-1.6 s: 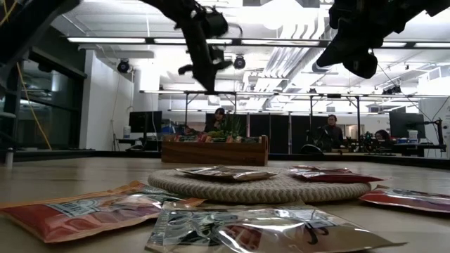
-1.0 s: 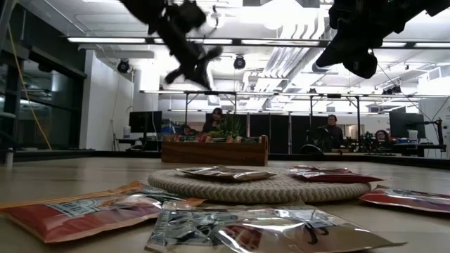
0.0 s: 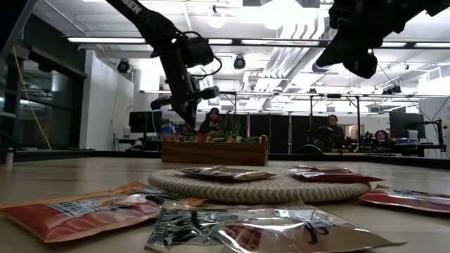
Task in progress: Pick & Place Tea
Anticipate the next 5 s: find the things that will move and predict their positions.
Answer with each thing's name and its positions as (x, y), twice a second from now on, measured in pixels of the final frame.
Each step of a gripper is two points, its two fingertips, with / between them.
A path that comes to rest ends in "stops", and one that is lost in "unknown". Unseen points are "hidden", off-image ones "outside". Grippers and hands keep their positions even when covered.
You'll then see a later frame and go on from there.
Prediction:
robot's left gripper: (195, 128)/(195, 128) (188, 132)/(188, 132) (190, 118)/(190, 118) (192, 67)/(192, 67) (205, 36)/(205, 36) (264, 23)/(264, 23) (321, 64)/(321, 64) (308, 82)/(308, 82) (342, 105)/(342, 105) (336, 149)/(336, 149) (329, 171)/(329, 171)
robot's right gripper: (317, 65)/(317, 65) (317, 65)/(317, 65) (317, 64)/(317, 64) (324, 67)/(324, 67) (332, 69)/(332, 69) (347, 87)/(347, 87) (364, 105)/(365, 108) (368, 98)/(368, 105) (387, 113)/(387, 124) (376, 106)/(377, 122) (370, 107)/(372, 125)

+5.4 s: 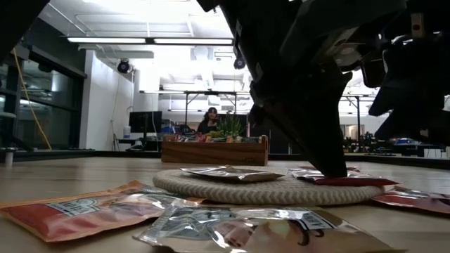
red tea packet: (347, 179) (356, 179) (359, 179) (359, 179) (360, 179) (363, 179) (364, 179) (365, 178) (358, 174) (343, 158) (335, 125)
orange tea packet: (329, 170) (333, 170) (333, 170) (333, 170) (334, 170) (335, 170) (335, 171) (336, 171) (343, 171) (354, 172) (356, 173)
round woven mat: (269, 186) (275, 186) (278, 187) (278, 187) (279, 187) (282, 187) (283, 188) (285, 187) (283, 185) (274, 181) (269, 180)
brown tea packet: (233, 174) (240, 174) (242, 174) (242, 174) (243, 174) (244, 175) (243, 175) (246, 175) (247, 173) (243, 171) (240, 171)
robot's left gripper: (332, 202)/(332, 202) (340, 199)/(340, 199) (343, 198)/(343, 198) (343, 197)/(343, 197) (346, 197)/(346, 197) (346, 197)/(346, 197) (346, 197)/(346, 197) (346, 197)/(346, 197) (346, 194)/(346, 195) (324, 157)/(336, 157) (274, 104)/(280, 98)
robot's right gripper: (372, 115)/(377, 137) (364, 149)/(372, 174) (352, 157)/(361, 180) (357, 162)/(365, 186) (360, 174)/(365, 194) (361, 178)/(361, 194) (348, 179)/(348, 180) (353, 177)/(353, 177) (358, 167)/(358, 167) (346, 132)/(346, 132) (339, 93)/(339, 93)

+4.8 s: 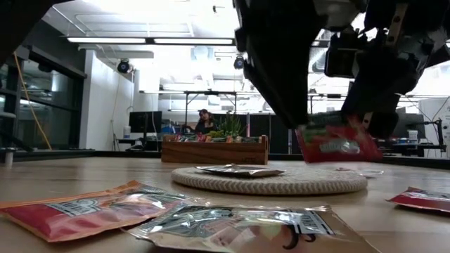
red tea packet: (337, 143) (330, 98) (341, 53) (350, 16) hidden hidden hidden (264, 3) (261, 10) (260, 14) (243, 33)
robot's left gripper: (295, 123)/(304, 119) (239, 78)/(241, 74) (240, 59)/(247, 55) (261, 30)/(272, 21) outside outside outside outside (248, 5)/(249, 4) (249, 6)/(249, 6) (235, 21)/(235, 21)
robot's right gripper: (343, 111)/(343, 111) (338, 76)/(338, 76) (348, 37)/(348, 37) (362, 7)/(362, 7) outside outside outside outside outside outside outside

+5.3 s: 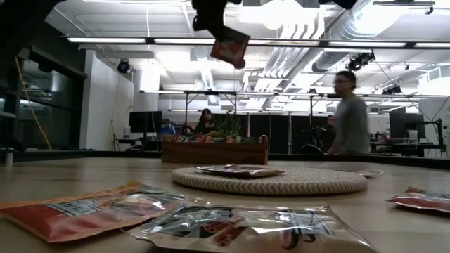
red tea packet: (230, 47) (229, 39) (261, 38) (233, 73) (205, 107) (191, 126) (186, 134) (187, 135) (188, 134) (189, 138) (187, 143)
robot's left gripper: (221, 40)/(221, 40) (219, 39)/(219, 39) (249, 36)/(249, 36) (265, 54)/(265, 54) (204, 107)/(204, 107) (183, 116)/(183, 116) (181, 130)/(181, 130) (181, 132)/(181, 132) (183, 130)/(183, 130) (185, 135)/(185, 135) (184, 142)/(183, 140)
robot's right gripper: outside/(319, 3) (316, 24)/(317, 31) (313, 34)/(317, 40) (325, 33)/(326, 39) (327, 27)/(328, 35) (323, 26)/(325, 34) (319, 24)/(323, 32) stops

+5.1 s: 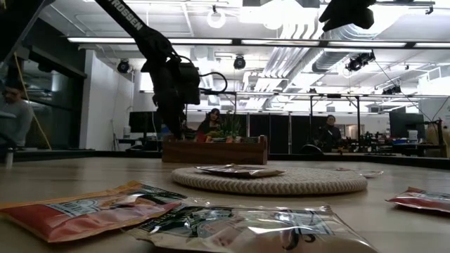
round woven mat: (269, 180) (269, 180) (269, 180) (269, 180) (269, 180) (269, 180) (269, 180) (269, 180) (270, 180) (271, 181) (251, 181)
brown tea packet: (240, 171) (240, 171) (240, 171) (240, 171) (240, 171) (240, 171) (240, 171) (240, 171) (240, 171) (240, 171) (226, 171)
robot's left gripper: (183, 142)/(182, 140) (181, 134)/(179, 130) (177, 110)/(178, 106) (180, 62)/(187, 53) (240, 31)/(253, 10) (311, 82)/(313, 79) (338, 84)/(338, 84) (338, 122)/(338, 122) (332, 148)/(332, 148) (337, 157)/(337, 157) (340, 174)/(340, 174)
robot's right gripper: (319, 23)/(322, 30) (319, 22)/(322, 30) (327, 27)/(329, 35) (340, 33)/(341, 42) (341, 73)/(342, 83) (350, 105)/(351, 115) (351, 113)/(351, 122) (356, 118)/(358, 127) (358, 121)/(359, 129) stops

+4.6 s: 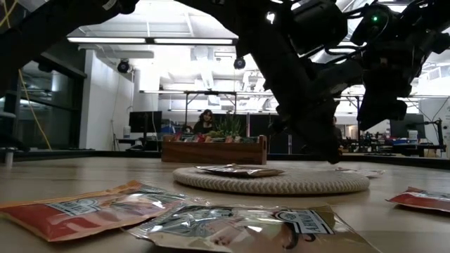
orange tea packet: (356, 173) (356, 174) (356, 174) (357, 174) (361, 174) (363, 174) (363, 173) (364, 172) (366, 170) (369, 169) (376, 169)
round woven mat: (271, 181) (246, 181) stops
brown tea packet: (240, 171) (223, 171) stops
robot's left gripper: (339, 156)/(339, 156) (340, 187)/(340, 187) (337, 190)/(337, 190) (337, 189)/(337, 189) (351, 183)/(351, 183) (358, 179)/(358, 179) (358, 179)/(358, 179) (358, 179)/(358, 179) (349, 166)/(363, 157) (282, 140)/(294, 133) (250, 71)/(258, 64)
robot's right gripper: (359, 121)/(361, 129) (360, 118)/(362, 128) (368, 128)/(373, 137) (382, 154)/(389, 168) (379, 160)/(387, 174) (381, 178)/(387, 189) (375, 181)/(378, 187) (375, 184)/(375, 184) (377, 182)/(377, 182) (386, 184)/(386, 184) (393, 180)/(393, 180)

